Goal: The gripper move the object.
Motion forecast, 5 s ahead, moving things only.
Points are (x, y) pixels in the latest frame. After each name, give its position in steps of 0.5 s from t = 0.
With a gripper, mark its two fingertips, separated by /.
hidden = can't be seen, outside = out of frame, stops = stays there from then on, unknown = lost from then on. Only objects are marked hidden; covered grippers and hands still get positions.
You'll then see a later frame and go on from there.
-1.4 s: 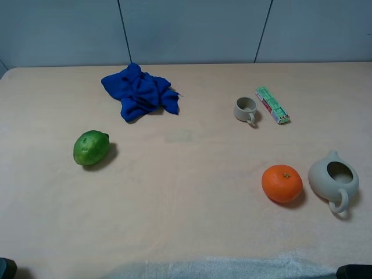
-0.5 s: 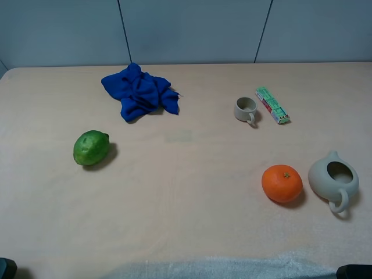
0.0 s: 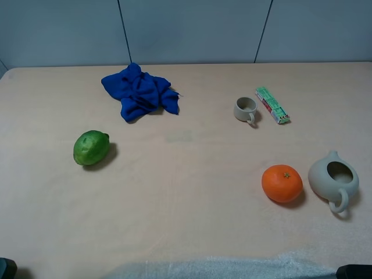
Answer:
pale gray teapot: (334, 181) (334, 181) (334, 181) (334, 181) (334, 181) (334, 181) (336, 181) (338, 180) (341, 180) (341, 179) (352, 169)
black robot gripper: outside outside outside (350, 159)/(371, 166) (342, 169)/(371, 175) (336, 178)/(371, 182) (339, 180)/(366, 184) (342, 182)/(360, 185) (346, 184)/(354, 186) (346, 182)/(355, 185) (359, 173)/(367, 176)

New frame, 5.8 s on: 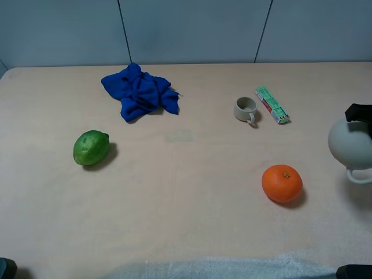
pale gray teapot: (355, 146) (323, 136) (291, 126) (246, 121) (194, 127) (162, 130) (145, 132) (137, 138) (132, 144) (131, 145) (132, 149)
black robot gripper: (366, 149)/(371, 152) (332, 139)/(340, 141) (299, 128)/(308, 130) (254, 124)/(263, 124) (202, 130)/(211, 130) (170, 133)/(178, 131) (153, 135)/(161, 133) (145, 141)/(153, 139) (140, 147)/(147, 144) (139, 148)/(147, 146) (138, 150)/(157, 144)

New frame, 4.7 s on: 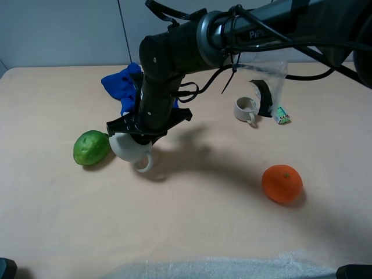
black robot gripper: (139, 148)/(147, 146) (137, 150)/(163, 143) (129, 152)/(172, 140) (129, 147)/(173, 134) (132, 138)/(178, 125) (142, 129)/(192, 111) (164, 116)/(215, 92) (183, 88)/(241, 64) (233, 103)/(301, 77) (283, 117)/(360, 90) (356, 115)/(371, 105)

